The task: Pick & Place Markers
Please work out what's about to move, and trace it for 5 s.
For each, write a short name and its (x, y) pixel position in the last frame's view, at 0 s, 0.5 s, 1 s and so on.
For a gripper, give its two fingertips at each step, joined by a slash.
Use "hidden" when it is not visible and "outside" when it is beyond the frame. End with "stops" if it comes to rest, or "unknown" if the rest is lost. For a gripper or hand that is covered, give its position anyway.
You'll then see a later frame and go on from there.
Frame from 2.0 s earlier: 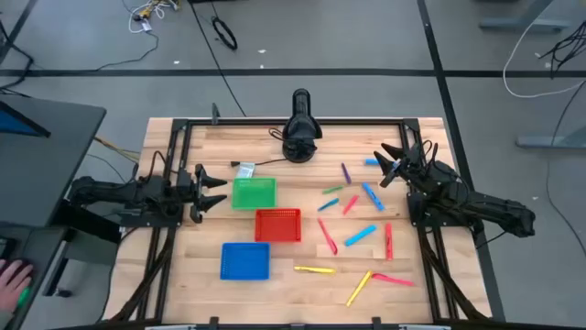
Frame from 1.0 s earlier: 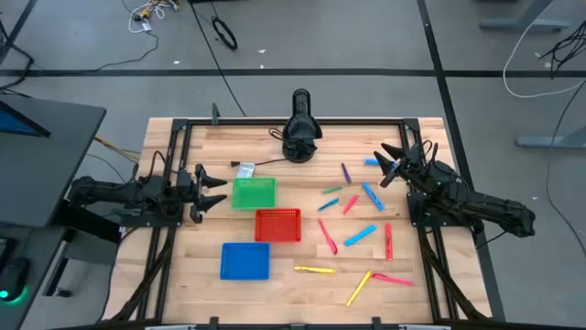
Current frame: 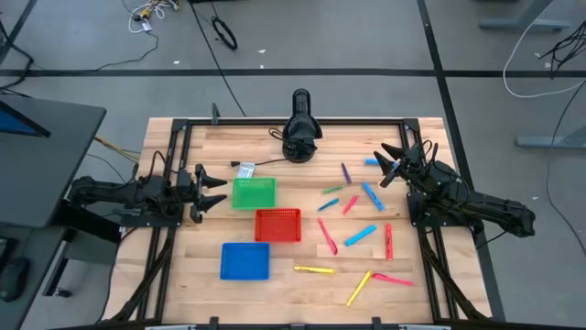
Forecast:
robot's right gripper: (374, 152)/(381, 145) (374, 152)/(381, 145) (374, 151)/(381, 144) (375, 151)/(381, 144) (385, 135)/(391, 129) (393, 121)/(400, 114) (399, 117)/(406, 112) (393, 131)/(400, 129) (381, 151)/(388, 149) (372, 164)/(381, 162) (374, 171)/(384, 167)

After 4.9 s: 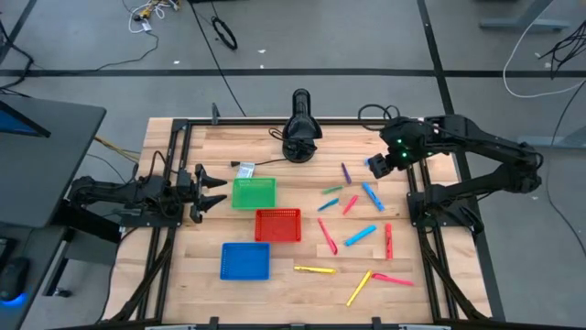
blue marker: (373, 196) (373, 196) (373, 196) (373, 196) (373, 196) (373, 196) (373, 196) (373, 196) (373, 196) (373, 196) (363, 188)
robot's right gripper: (371, 170)/(381, 166) (383, 177)/(393, 171) (381, 178)/(391, 172) (386, 184)/(396, 178) (384, 189)/(394, 183) (381, 194)/(392, 188) (376, 203)/(385, 198) (374, 206)/(383, 200) (375, 205)/(379, 202) (375, 204)/(377, 202) (373, 199)/(375, 198)

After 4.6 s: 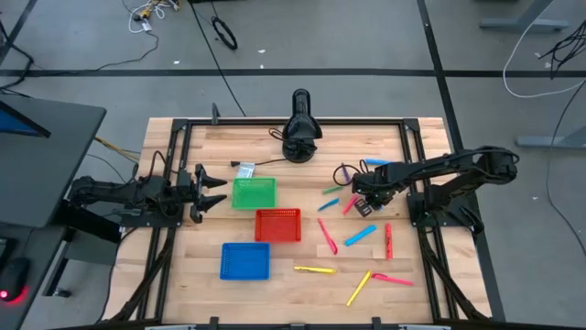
blue marker: (373, 196) (361, 186) (349, 176) (333, 171) (321, 168) (316, 166) (316, 167) (314, 160) (303, 151) stops
robot's left gripper: (228, 184)/(227, 197) (228, 184)/(227, 197) (228, 183)/(227, 197) (228, 184)/(227, 197) (228, 183)/(227, 197) (228, 184)/(227, 197) (226, 180)/(226, 193) (221, 157)/(221, 173) (245, 139)/(247, 157) (275, 136)/(278, 156) (306, 146)/(307, 167)
robot's right gripper: (376, 203)/(378, 202) (370, 198)/(372, 197) (351, 185)/(352, 183) (334, 183)/(336, 181) (318, 178)/(318, 176) (313, 176)/(314, 173) (313, 179)/(313, 176) (312, 170)/(312, 167) (300, 162)/(300, 159) stops

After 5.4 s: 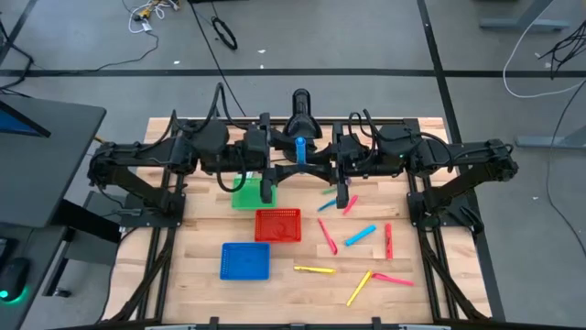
blue marker: (301, 156) (301, 157) (295, 158) (273, 162) (248, 178) (231, 201) (235, 218) hidden (246, 261) stops
robot's left gripper: (308, 147)/(309, 166) (308, 154)/(308, 160) (305, 158)/(306, 164) (277, 159)/(277, 165) (251, 181)/(251, 186) (227, 202)/(226, 206) (236, 224)/(235, 229) (244, 235)/(243, 240) (245, 248)/(245, 253) stops
robot's right gripper: (298, 166)/(298, 163) (298, 166)/(298, 162) (299, 168)/(299, 156) (301, 173)/(301, 154) (303, 170)/(303, 151) (303, 169)/(303, 150) (303, 167)/(304, 148) (311, 161)/(311, 142) stops

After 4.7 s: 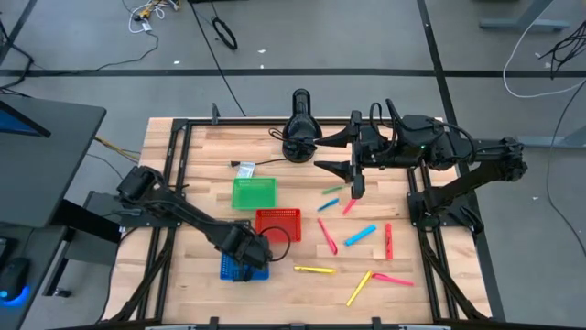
robot's left gripper: (246, 251)/(246, 256) (248, 253)/(248, 257) (248, 249)/(247, 264) (244, 255)/(245, 269) (247, 249)/(248, 263) (259, 233)/(260, 248) (280, 198)/(282, 214) (288, 162)/(290, 180) stops
robot's right gripper: (314, 163)/(314, 144) (314, 163)/(314, 144) (314, 164)/(314, 144) (314, 164)/(314, 145) (314, 164)/(314, 145) (314, 164)/(314, 145) (314, 164)/(314, 145) (314, 168)/(315, 150) (330, 153)/(335, 138) (361, 141)/(367, 127) (378, 131)/(383, 117)

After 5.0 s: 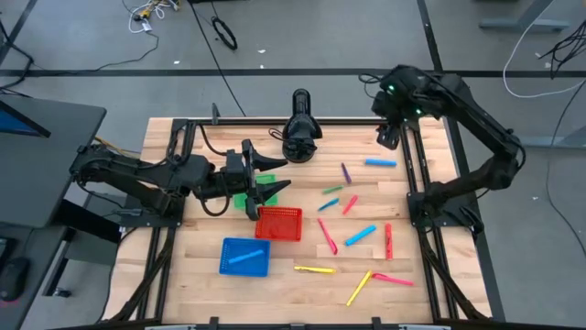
robot's right gripper: (378, 131)/(383, 117) (378, 131)/(382, 119) (384, 151)/(385, 140) (381, 163)/(382, 152) (382, 168)/(382, 157) (379, 168)/(377, 157) (377, 166)/(376, 162) (379, 167)/(378, 165) (381, 167)/(381, 165) (379, 165)/(380, 163) (375, 159)/(376, 157)

